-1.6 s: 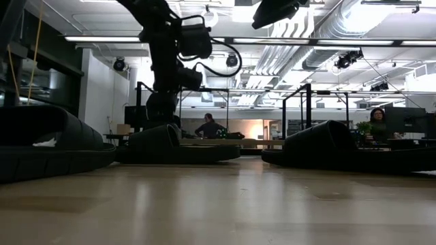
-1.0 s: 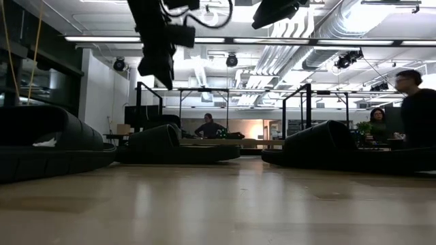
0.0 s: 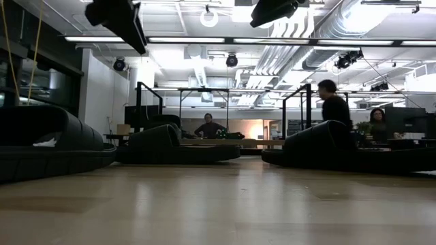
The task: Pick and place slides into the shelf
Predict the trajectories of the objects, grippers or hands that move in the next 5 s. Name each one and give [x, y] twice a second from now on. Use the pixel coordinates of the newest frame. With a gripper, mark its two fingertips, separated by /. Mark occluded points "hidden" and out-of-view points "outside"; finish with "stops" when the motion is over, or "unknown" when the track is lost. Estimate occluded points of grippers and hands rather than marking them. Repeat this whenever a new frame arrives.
robot's left gripper: [146, 45]/[145, 52] [136, 25]/[134, 30] [106, 4]/[97, 4] [73, 13]/[51, 12] [56, 48]/[25, 51] [46, 78]/[8, 87] [52, 83]/[19, 95] [58, 86]/[29, 99] [69, 95]/[45, 109] [83, 114]/[65, 132] [89, 129]/[76, 148]
robot's right gripper: [252, 18]/[251, 25] [252, 18]/[252, 25] [252, 9]/[253, 20] outside/[248, 9] outside/[241, 9] [238, 3]/[239, 13] [233, 18]/[234, 25] [229, 15]/[230, 23] stops

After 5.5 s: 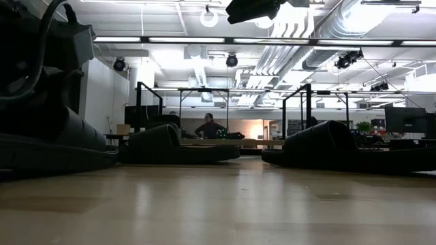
black slide sandal: [48, 142] [47, 135] [46, 112] [54, 81] [74, 58] [116, 49] [150, 61] [187, 54] [195, 58] [198, 69] [198, 87]
robot's left gripper: [82, 137]/[77, 145] [77, 140]/[75, 142] [82, 111]/[82, 111] [94, 78]/[93, 79] [119, 60]/[119, 61] [148, 51]/[148, 51] [169, 61]/[169, 62] [198, 58]/[198, 58] [198, 62]/[198, 62] [198, 68]/[198, 68] [193, 87]/[193, 88]
robot's right gripper: [228, 13]/[229, 21] [228, 13]/[229, 21] [228, 13]/[229, 21] [234, 21]/[235, 29] [236, 21]/[236, 28] outside/[251, 5] [262, 18]/[259, 21] [266, 28]/[262, 30] [271, 22]/[267, 26] stops

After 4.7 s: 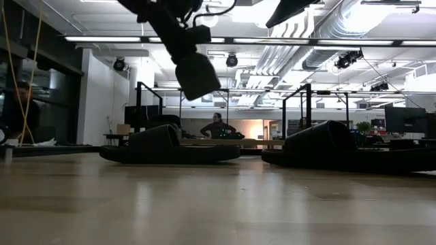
black slide sandal: [198, 76] [198, 95] [197, 106] [196, 111] [195, 116] [195, 119] [195, 119] [194, 120] [194, 124] stops
robot's left gripper: [198, 76]/[198, 76] [196, 92]/[196, 92] [196, 104]/[196, 104] [194, 105]/[194, 105] [195, 113]/[195, 113] [193, 114]/[194, 114] [193, 114]/[193, 115] [193, 115]/[193, 116] [192, 112]/[195, 119] [195, 112]/[198, 121] [201, 106]/[204, 117]

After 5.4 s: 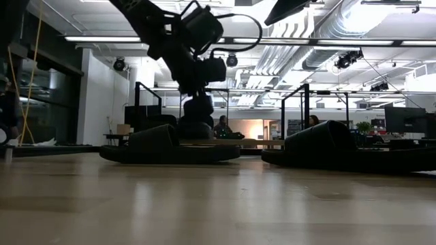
robot's left gripper: [204, 98]/[207, 111] [206, 93]/[210, 108] [197, 79]/[203, 93] [175, 48]/[181, 61] [155, 16]/[161, 22] outside outside outside outside stops
robot's right gripper: [269, 18]/[266, 24] [270, 18]/[266, 24] [268, 17]/[266, 24] [256, 24]/[255, 31] outside/[262, 1] [295, 1]/[288, 6] [318, 26]/[312, 29] [319, 52]/[314, 48] [331, 80]/[325, 71] [337, 87]/[332, 77] [349, 114]/[345, 101]

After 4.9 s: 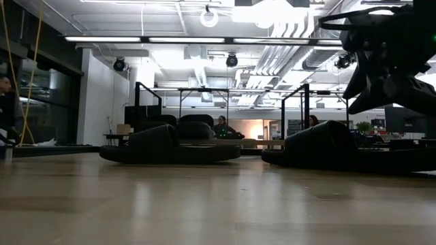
black slide sandal: [347, 150] [347, 150] [347, 150] [347, 150] [349, 146] [350, 143] [352, 140] [339, 116] [317, 102] [303, 105] [280, 107]
robot's right gripper: [348, 112]/[344, 99] [343, 120]/[339, 108] [331, 129]/[327, 116] [325, 148]/[321, 134] [323, 144]/[321, 134] [323, 138]/[323, 138] [328, 128]/[328, 128] [308, 108]/[308, 108] [297, 96]/[297, 96] [290, 96]/[290, 96] [271, 97]/[271, 97]

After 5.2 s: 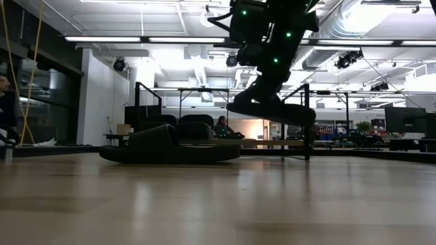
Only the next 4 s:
black slide sandal: [196, 127] [196, 127] [196, 127] [196, 127] [198, 127] [201, 127] [203, 127] stops
black slide sandal: [270, 108] [263, 89] [274, 94] [277, 110] [280, 117] [283, 123] [285, 126] stops
black slide sandal: [157, 127] [157, 127] [157, 127] [157, 127] [160, 127] [163, 127] [165, 127] stops
wooden shelf with black metal frame: [222, 131] [222, 131] [222, 131] [222, 131] [225, 131] [228, 131] [231, 131] stops
robot's right gripper: [264, 97]/[264, 97] [260, 84]/[260, 84] [273, 89]/[273, 89] [274, 105]/[274, 105] [276, 109]/[276, 109] [279, 114]/[279, 114] [285, 125]/[285, 125] [282, 128]/[284, 124] [280, 129]/[283, 123]

